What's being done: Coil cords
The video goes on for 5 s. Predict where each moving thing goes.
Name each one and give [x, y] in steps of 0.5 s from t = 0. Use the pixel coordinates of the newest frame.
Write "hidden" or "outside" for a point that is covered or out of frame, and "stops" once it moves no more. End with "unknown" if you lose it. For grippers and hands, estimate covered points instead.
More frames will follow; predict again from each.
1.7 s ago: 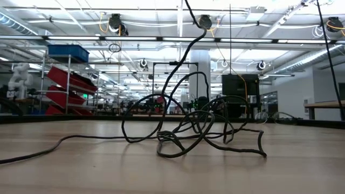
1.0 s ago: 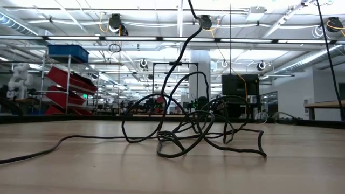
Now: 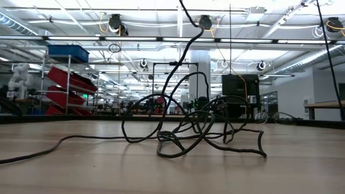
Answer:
black cord: [176, 119] [176, 119] [176, 120] [178, 121] [181, 122] [181, 122] [183, 122] [185, 122] [188, 122] stops

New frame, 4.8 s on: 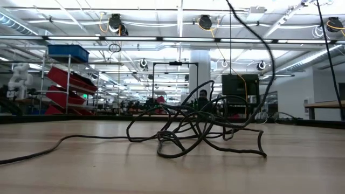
black cord: [189, 122] [189, 122] [189, 122] [189, 122] [183, 121] [180, 115] [183, 116] stops

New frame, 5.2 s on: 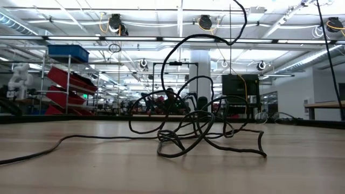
black cord: [183, 115] [184, 116] [184, 116] [184, 117] [184, 117] [184, 117] [188, 116] [192, 115] [195, 116] [198, 117] [200, 112]

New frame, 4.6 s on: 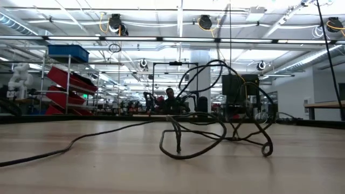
black cord: [198, 117] [200, 110] [201, 105] [195, 105] [193, 104] [191, 105] [193, 110] [196, 110] [198, 119] stops

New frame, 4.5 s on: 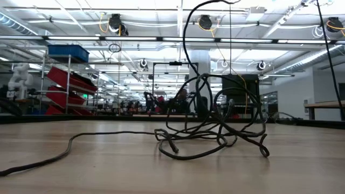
black cord: [198, 119] [195, 119] [192, 119] [191, 120] [190, 120] [189, 121] [191, 119] [190, 119] [188, 120] [187, 120] [189, 122]

